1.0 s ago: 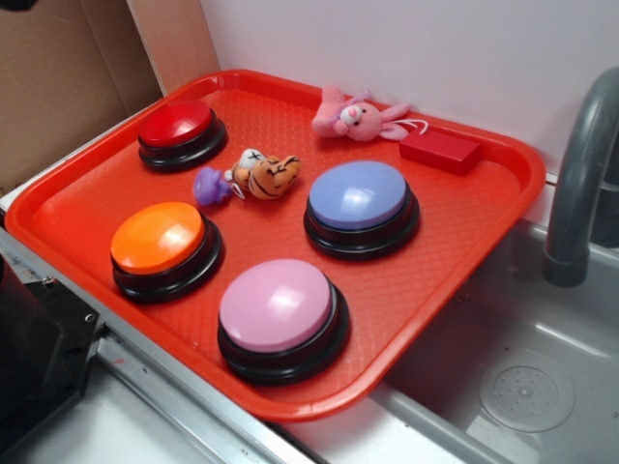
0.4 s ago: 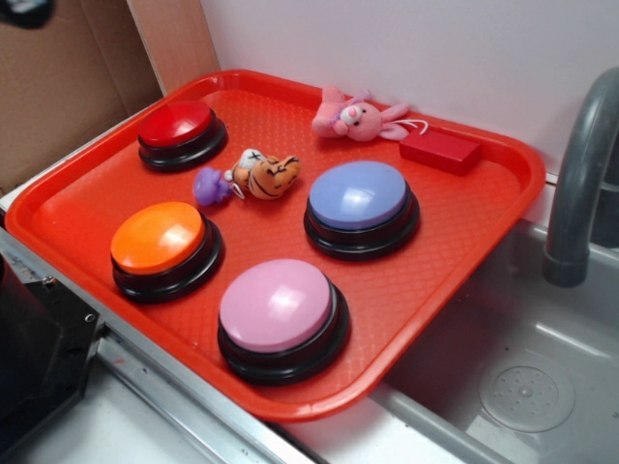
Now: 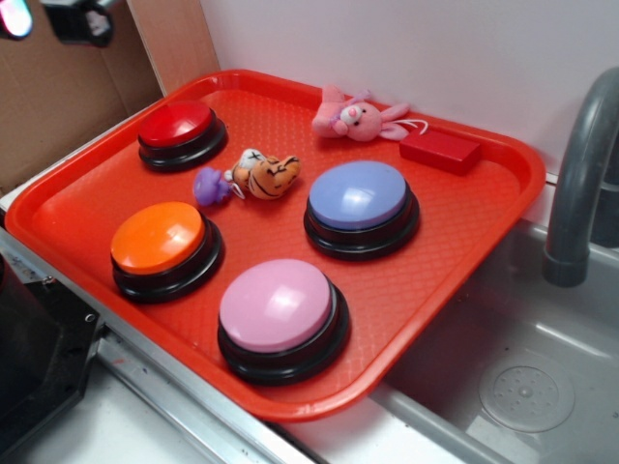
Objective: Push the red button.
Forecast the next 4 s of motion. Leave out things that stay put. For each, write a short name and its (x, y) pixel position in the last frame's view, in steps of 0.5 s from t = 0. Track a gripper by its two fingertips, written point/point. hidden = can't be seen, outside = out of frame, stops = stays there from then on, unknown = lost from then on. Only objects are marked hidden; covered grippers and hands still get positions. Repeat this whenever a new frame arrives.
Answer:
black robot gripper: (13, 38)/(94, 45) (55, 66)/(131, 83) (64, 72)/(138, 90) (102, 89)/(175, 105) (137, 112)/(202, 117) (127, 109)/(196, 117) (116, 106)/(191, 117) (89, 86)/(166, 98) (73, 73)/(152, 84)

